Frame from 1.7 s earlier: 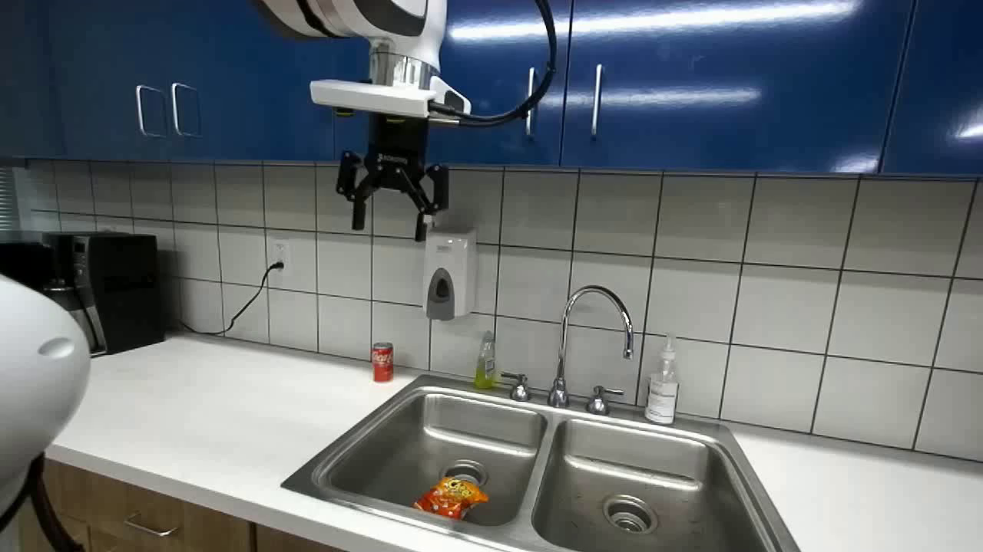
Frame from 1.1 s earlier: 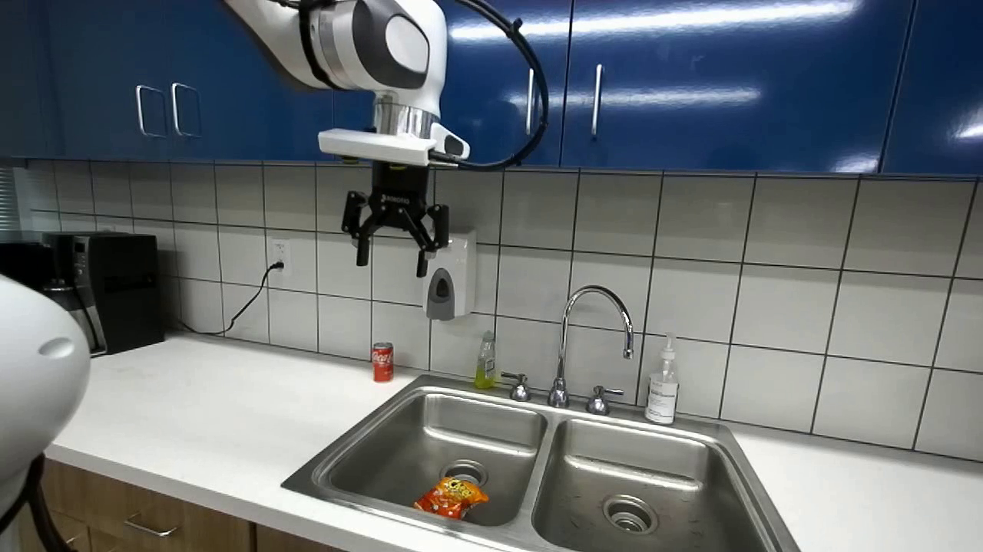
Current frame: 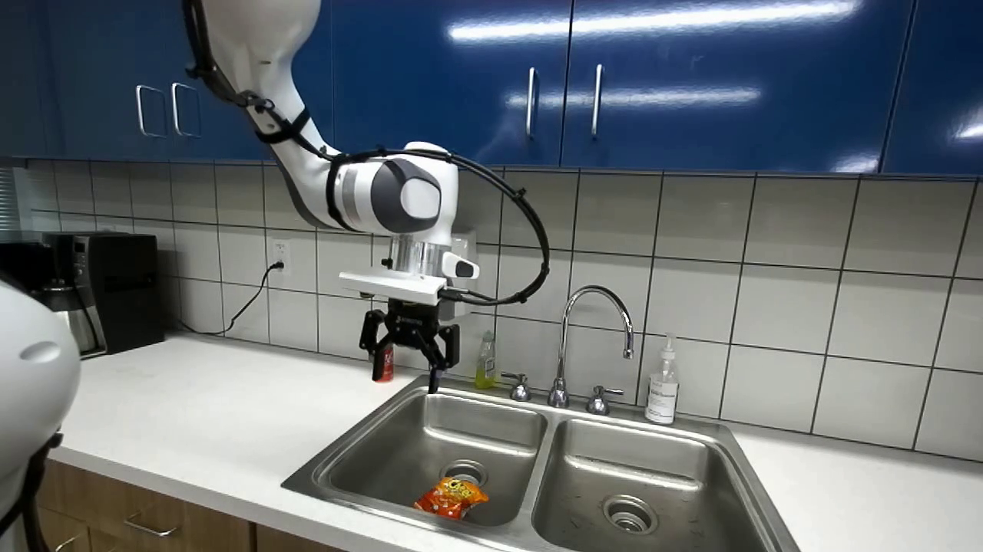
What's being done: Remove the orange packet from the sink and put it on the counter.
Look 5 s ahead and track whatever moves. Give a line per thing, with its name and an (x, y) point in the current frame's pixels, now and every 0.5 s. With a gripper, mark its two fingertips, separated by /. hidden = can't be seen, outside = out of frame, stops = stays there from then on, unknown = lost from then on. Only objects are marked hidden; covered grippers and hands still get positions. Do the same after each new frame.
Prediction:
gripper: (433, 392)/(380, 381) (435, 427)/(386, 416) (442, 438)/(399, 427) (457, 442)/(418, 431) (466, 461)/(429, 450) (473, 486)/(436, 474) (475, 500)/(439, 487) (476, 514)/(440, 501) (473, 506)/(441, 494) (462, 502)/(450, 498) (457, 498)/(455, 497)

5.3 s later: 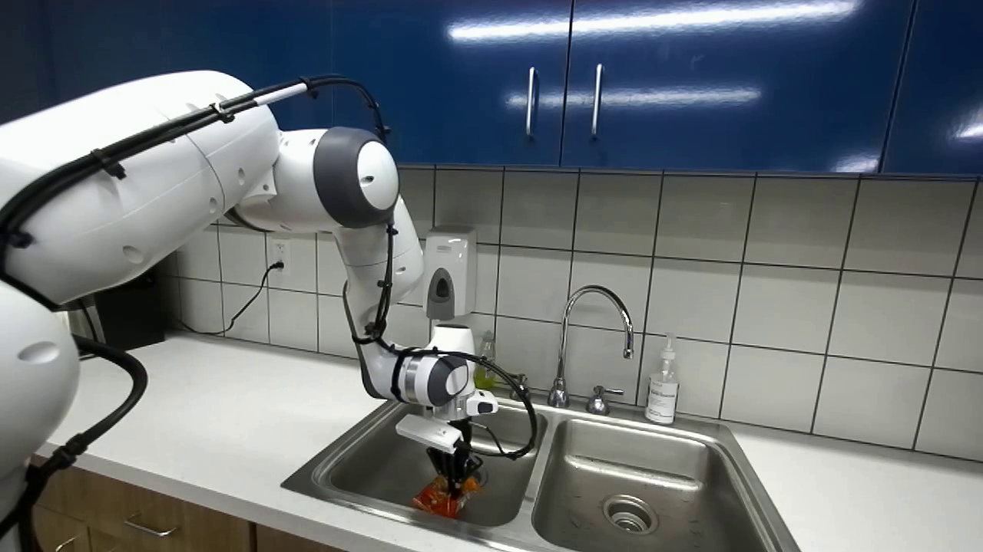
orange snack packet: (447, 492) (447, 470) (450, 429) (426, 413) (402, 397) (342, 405) (281, 412) (253, 423) (246, 428) (249, 423) (250, 432)
gripper: (456, 497)/(454, 497) (455, 467)/(453, 466) (458, 427)/(457, 427) (453, 404)/(451, 404) (416, 390)/(413, 389) (357, 393)/(355, 393) (299, 400)/(296, 400) (270, 410)/(267, 410) stops

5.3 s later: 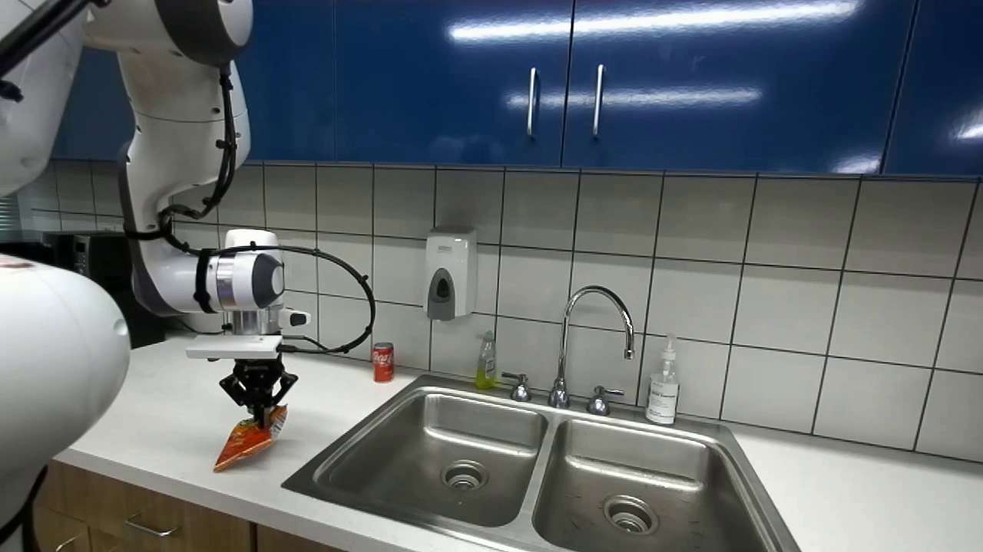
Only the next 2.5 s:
gripper: (264, 425)/(261, 425) (267, 433)/(258, 433) (282, 426)/(245, 427) (290, 412)/(241, 414) (300, 406)/(247, 409) (306, 401)/(247, 402)

